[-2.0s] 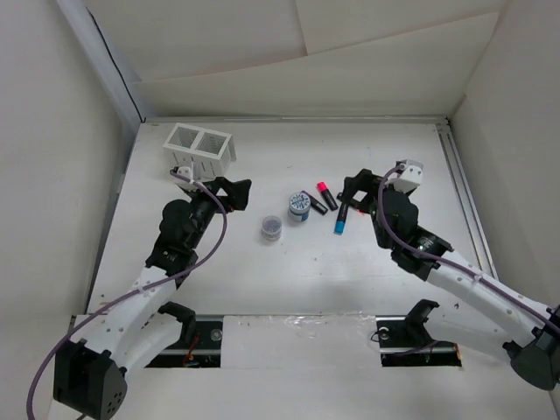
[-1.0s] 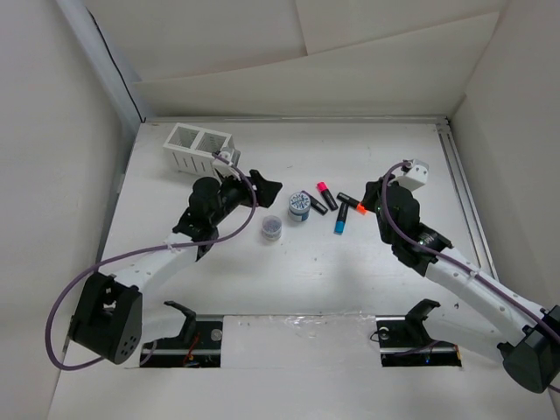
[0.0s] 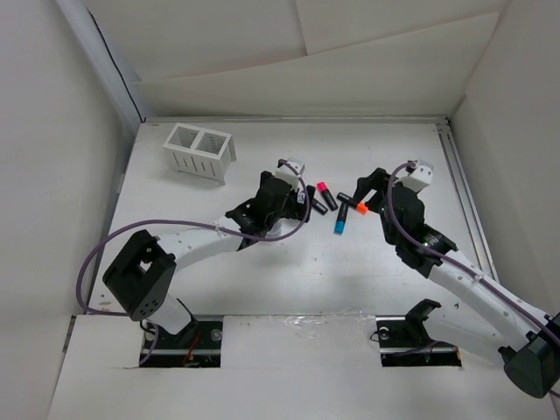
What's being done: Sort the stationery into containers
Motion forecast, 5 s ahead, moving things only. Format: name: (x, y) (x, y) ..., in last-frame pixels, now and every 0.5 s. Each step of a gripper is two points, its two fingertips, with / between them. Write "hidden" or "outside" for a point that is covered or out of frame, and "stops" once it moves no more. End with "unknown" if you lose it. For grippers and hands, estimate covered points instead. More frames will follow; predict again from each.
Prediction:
robot's left gripper: (280, 191)/(311, 203) (275, 179)/(305, 187) (283, 197)/(310, 204) (287, 196)/(315, 204) (287, 199)/(310, 206) (285, 198)/(305, 204) (268, 177)/(289, 177) (226, 160)/(246, 153) (185, 120)/(202, 108) (170, 124)/(186, 113) (169, 131)/(187, 121)
robot's right gripper: (361, 178)/(384, 187) (362, 178)/(385, 187) (361, 178)/(386, 187) (358, 177)/(386, 188) (356, 178)/(383, 188) (356, 178)/(383, 187) (353, 178)/(380, 187) (350, 180)/(377, 187) (346, 181)/(373, 187) (343, 182)/(370, 188) (341, 183)/(368, 188)

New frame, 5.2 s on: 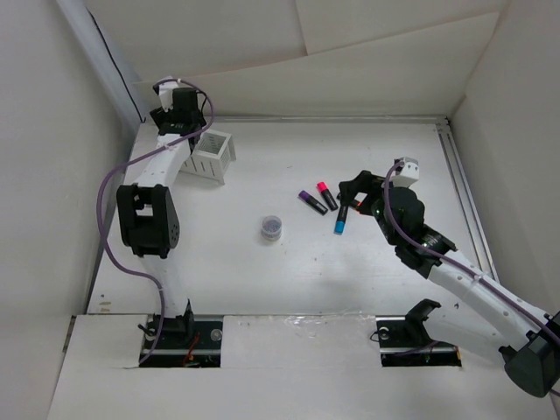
small clear jar: (271, 228) (271, 228) (271, 228) hidden hidden hidden hidden hidden hidden hidden (183, 136)
robot's left gripper: (169, 131)/(189, 121) (176, 125)/(194, 116) (267, 199)/(295, 201) (263, 220)/(292, 223) (267, 222)/(285, 222) (263, 202)/(281, 201) (209, 115)/(226, 106) (172, 124)/(187, 115) (176, 132)/(191, 124) (173, 136)/(195, 125) (219, 112)/(230, 107)
robot's right gripper: (341, 183)/(368, 188) (342, 183)/(368, 188) (346, 181)/(372, 186) (344, 181)/(372, 187) (344, 181)/(372, 187) (344, 181)/(372, 187) (342, 182)/(370, 187) (339, 184)/(367, 188) (339, 184)/(367, 188) (339, 184)/(367, 188) (356, 185)/(357, 185)

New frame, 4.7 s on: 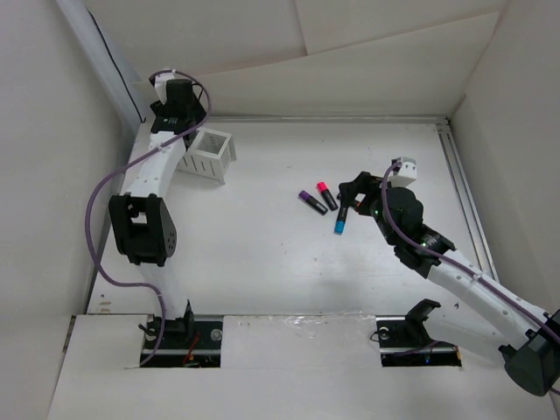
purple-capped highlighter: (313, 202) (313, 202) (313, 202) (313, 202) (314, 202) (315, 201) (314, 201) (305, 205) (273, 171) hidden hidden
robot's left gripper: (178, 124)/(196, 114) (274, 157)/(285, 155) (303, 201)/(317, 198) (305, 198)/(321, 194) (307, 194)/(321, 190) (303, 191)/(316, 188) (306, 189)/(314, 188) (302, 191)/(309, 190) (265, 157)/(273, 154) (201, 110)/(208, 105) (188, 116)/(195, 112)
robot's right gripper: (341, 184)/(366, 188) (353, 189)/(354, 189) (351, 187)/(367, 190) stops

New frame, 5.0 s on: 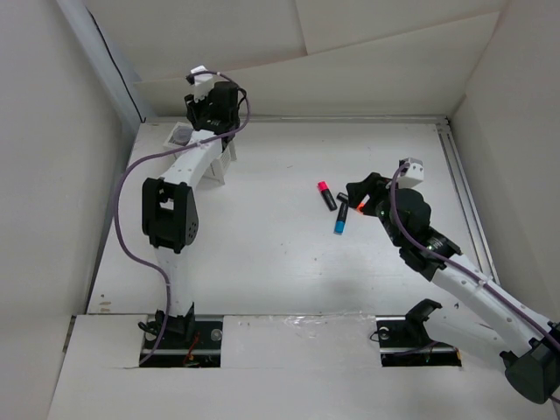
robot's left gripper: (188, 116)/(195, 113) (182, 110)/(189, 107) (186, 114)/(192, 111) (193, 120)/(199, 118) (193, 130)/(202, 127) (212, 103)/(222, 98) (305, 166)/(313, 165) (314, 190)/(325, 189) (317, 186)/(329, 184) (316, 186)/(327, 184) (313, 184)/(320, 183)
robot's right gripper: (348, 184)/(367, 187) (348, 184)/(367, 187) (347, 184)/(366, 188) (346, 185)/(366, 188) (346, 185)/(366, 188) (359, 187)/(359, 187) (367, 182)/(374, 184) (364, 182)/(375, 185) (360, 183)/(372, 185) stops

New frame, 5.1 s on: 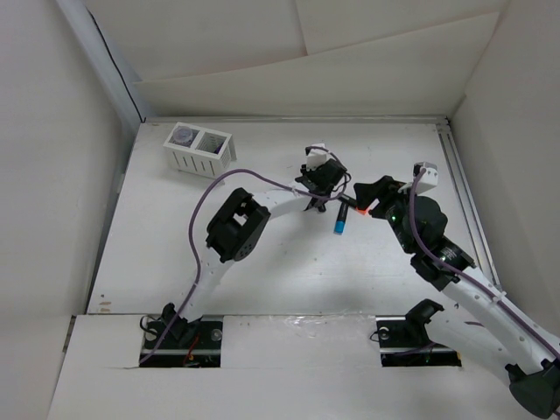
pink-capped highlighter: (318, 199) (302, 192) (271, 164) hidden hidden hidden hidden hidden hidden (217, 152) (217, 152)
robot's left gripper: (310, 185)/(317, 184) (297, 180)/(304, 179) (266, 152)/(273, 150) (182, 108)/(189, 103) (183, 116)/(190, 112) (193, 117)/(199, 114) (194, 127)/(200, 124) (199, 128)/(208, 125) (242, 107)/(251, 104) (330, 203)/(339, 205) (339, 207)/(353, 211)
robot's right gripper: (356, 183)/(375, 187) (355, 184)/(373, 187) (355, 183)/(373, 187) (353, 184)/(372, 187) (350, 185)/(369, 188) (348, 185)/(367, 188) (348, 185)/(366, 188) (347, 185)/(367, 188) (357, 189)/(358, 189) (377, 175)/(401, 186) (382, 174)/(406, 184)

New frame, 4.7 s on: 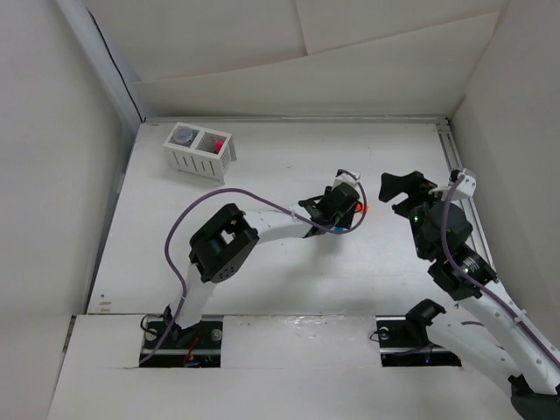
blue-capped highlighter: (341, 218) (341, 218) (341, 218) hidden hidden hidden hidden hidden hidden hidden (213, 133)
robot's left gripper: (336, 212)/(348, 216) (339, 206)/(352, 210) (341, 205)/(351, 209) (330, 211)/(336, 213) (279, 149)/(287, 148) (203, 116)/(209, 112) (196, 116)/(202, 113) (192, 118)/(198, 116) (191, 117)/(197, 115) (191, 115)/(197, 114) (196, 116)/(202, 114)
robot's right gripper: (385, 173)/(408, 184) (379, 175)/(403, 185) (373, 176)/(396, 184) (371, 176)/(394, 183) (361, 179)/(382, 184) (362, 187)/(366, 187) (358, 186)/(371, 188) stops

